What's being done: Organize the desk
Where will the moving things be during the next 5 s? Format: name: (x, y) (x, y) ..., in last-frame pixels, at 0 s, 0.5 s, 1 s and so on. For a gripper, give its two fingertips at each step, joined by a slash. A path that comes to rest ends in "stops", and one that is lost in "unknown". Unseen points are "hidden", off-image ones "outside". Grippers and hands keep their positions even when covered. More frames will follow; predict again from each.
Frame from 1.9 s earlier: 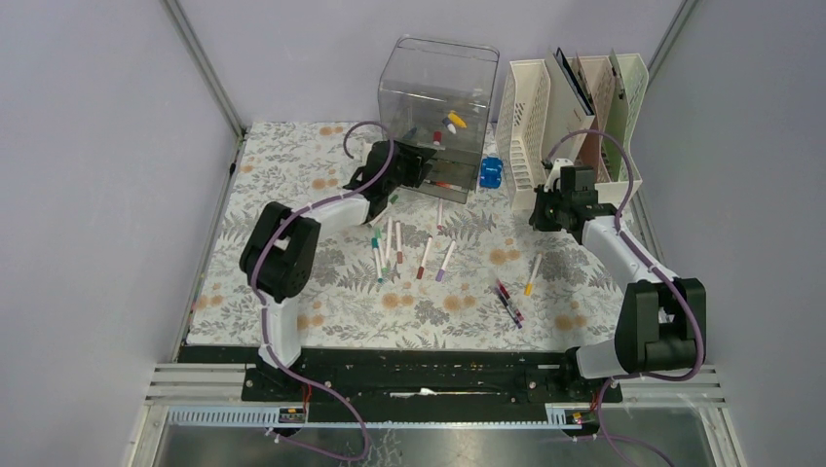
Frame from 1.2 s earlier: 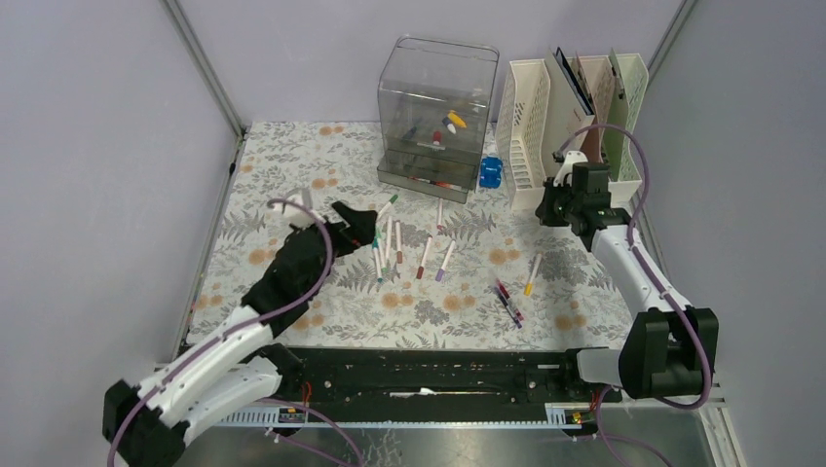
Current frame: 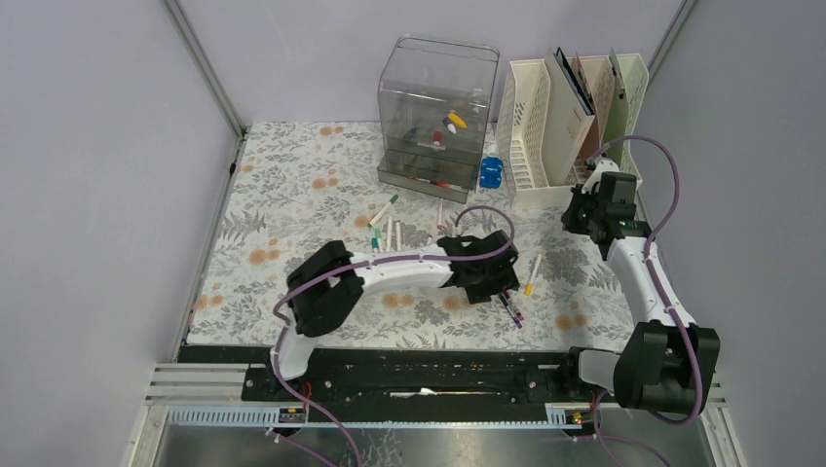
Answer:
dark purple pen: (507, 307) (507, 307) (507, 307) (505, 308) (485, 308) (443, 286) (431, 235) (419, 184) (418, 172) stops
robot's left gripper: (490, 297)/(515, 287) (498, 295)/(506, 292) (493, 300)/(502, 297) (494, 300)/(504, 297) (481, 297)/(483, 297) (443, 284)/(445, 284) (447, 256)/(449, 256) (413, 179)/(414, 178) (406, 153)/(407, 151) (409, 159)/(412, 145) (381, 154)/(396, 137)
robot's right gripper: (564, 218)/(564, 218) (565, 219)/(565, 219) (565, 221)/(565, 221) (565, 223)/(565, 223) (565, 223)/(565, 223) (532, 235)/(562, 235) (525, 240)/(553, 237) (523, 243)/(551, 240) (523, 243)/(551, 240) (520, 246)/(546, 241) (501, 267)/(523, 251)

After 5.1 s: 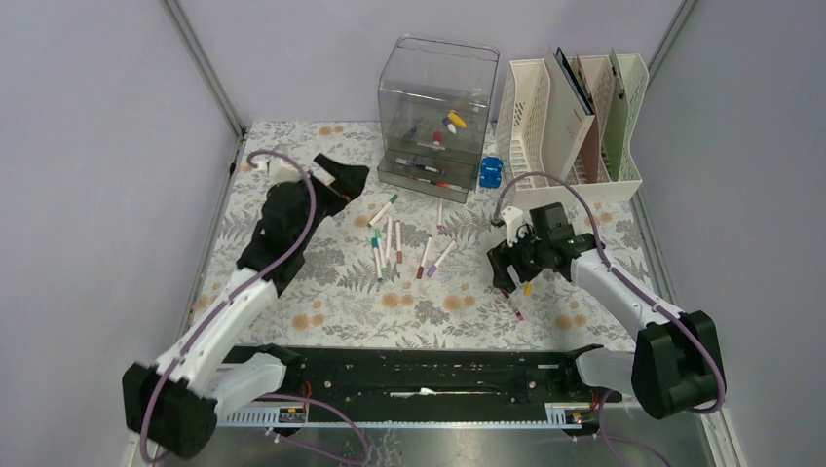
dark red pen: (510, 299) (510, 299) (512, 297) (509, 295) (488, 255) (447, 184) (437, 168) (439, 173) (440, 175) hidden hidden
robot's left gripper: (343, 185)/(366, 168) (327, 238)/(350, 220) (331, 240)/(352, 221) (331, 241)/(353, 223) (335, 238)/(359, 224) stops
robot's right gripper: (494, 284)/(515, 266) (497, 296)/(511, 283) (501, 290)/(506, 285) (501, 282)/(501, 282) (479, 254)/(479, 254) (446, 176)/(446, 176) (425, 158)/(425, 158) (421, 177)/(428, 155) (412, 192)/(417, 175) (422, 200)/(423, 198) (427, 196)/(427, 196)

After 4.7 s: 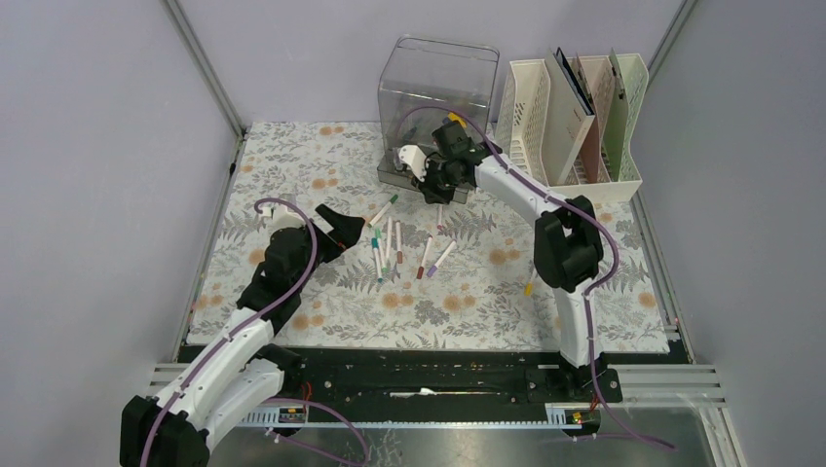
smoky clear drawer: (429, 172) (431, 162) (434, 156) (436, 154) stops
robot's left gripper: (337, 234)/(362, 219) (338, 234)/(362, 218) (338, 234)/(362, 218) (348, 230)/(369, 215) (392, 213)/(407, 196) (420, 191)/(426, 178) (427, 182)/(431, 172) (428, 176)/(430, 170) (431, 167)/(433, 159) (431, 166)/(431, 166) (424, 182)/(425, 176)
robot's right gripper: (427, 202)/(427, 202) (429, 189)/(429, 189) (432, 181)/(439, 164) (424, 201)/(433, 177) (466, 224)/(478, 209) (483, 232)/(496, 221) stops

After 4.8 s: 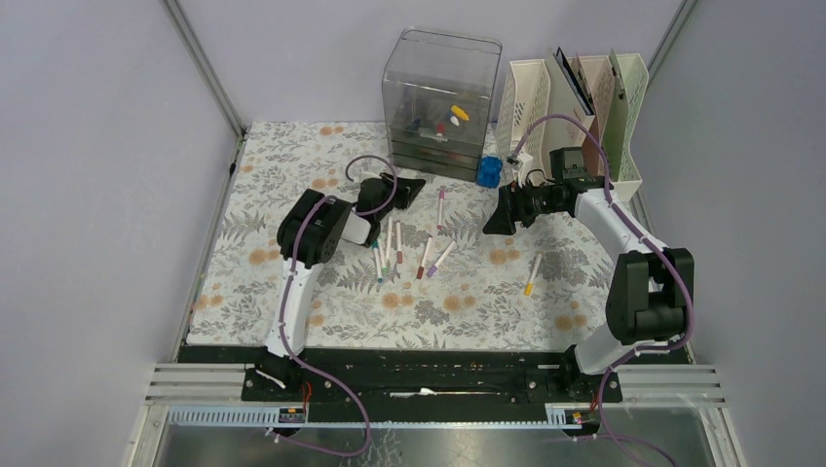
smoky clear drawer: (438, 139) (438, 139) (438, 139) (437, 137) (434, 156) (430, 173) stops
robot's left gripper: (424, 181)/(424, 180) (431, 165)/(433, 157) (434, 171)/(437, 160) (436, 161)/(436, 160) (431, 170)/(431, 169) (419, 194)/(421, 188) (401, 177)/(410, 170) (328, 210)/(357, 196) (324, 239)/(351, 224) (323, 242)/(350, 227) (338, 237)/(363, 225)
robot's right gripper: (484, 230)/(497, 220) (484, 230)/(496, 220) (484, 231)/(496, 221) (483, 231)/(496, 222) (483, 231)/(496, 222) (483, 231)/(496, 222) (491, 231)/(506, 220) (507, 255)/(527, 243) (507, 272)/(527, 262) (509, 270)/(529, 260) (526, 260)/(548, 255)

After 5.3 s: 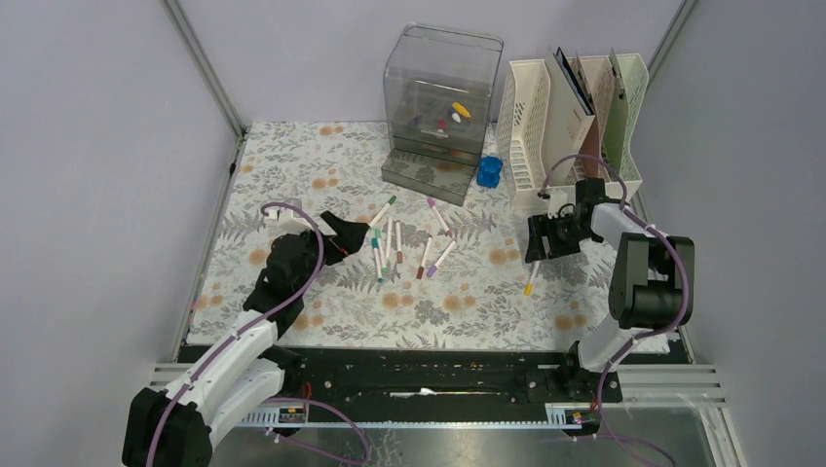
white marker with brown cap: (425, 257) (425, 257) (425, 257) (425, 257) (425, 257) (425, 257) (425, 257) (425, 255) (419, 216) (422, 177) (426, 163)
robot's left gripper: (342, 235)/(366, 224) (347, 236)/(371, 226) (361, 237)/(383, 230) (394, 246)/(422, 244) (404, 258)/(433, 258) (415, 262)/(430, 262) (421, 259)/(426, 259) (422, 258)/(423, 258) (419, 220)/(420, 220) (424, 177)/(424, 176) (423, 158)/(425, 147)
robot's right gripper: (526, 260)/(548, 256) (523, 262)/(544, 257) (526, 250)/(548, 243) (525, 238)/(547, 229) (499, 248)/(519, 234) (496, 257)/(514, 243) (496, 263)/(515, 249) (496, 257)/(515, 243) (506, 253)/(526, 240) stops

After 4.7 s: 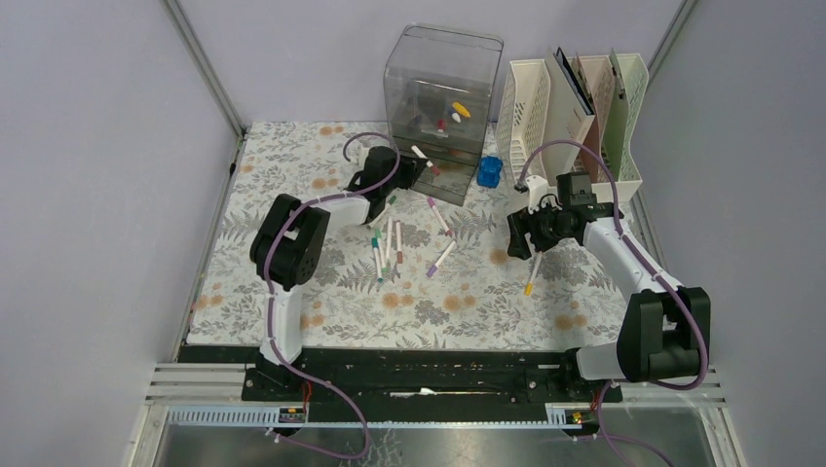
white marker with purple cap: (441, 259) (441, 259) (441, 259) (441, 259) (441, 259) (441, 259) (443, 260) (444, 257) (447, 233) (453, 218) (451, 220)
robot's left gripper: (424, 162)/(425, 161) (420, 162)/(424, 147) (402, 174)/(425, 165) (400, 235)/(434, 244) (426, 250)/(455, 261) (435, 259)/(447, 265) (445, 260)/(445, 260) (444, 254)/(444, 254) (449, 231)/(449, 231) (453, 220)/(453, 220) (450, 222)/(450, 222)
robot's right gripper: (509, 252)/(530, 240) (511, 252)/(532, 240) (511, 252)/(532, 241) (502, 245)/(529, 244) (495, 236)/(518, 234) (496, 236)/(518, 233) (495, 236)/(516, 234) (491, 238)/(512, 233) (481, 209)/(508, 206) (467, 215)/(494, 210) (450, 203)/(465, 199)

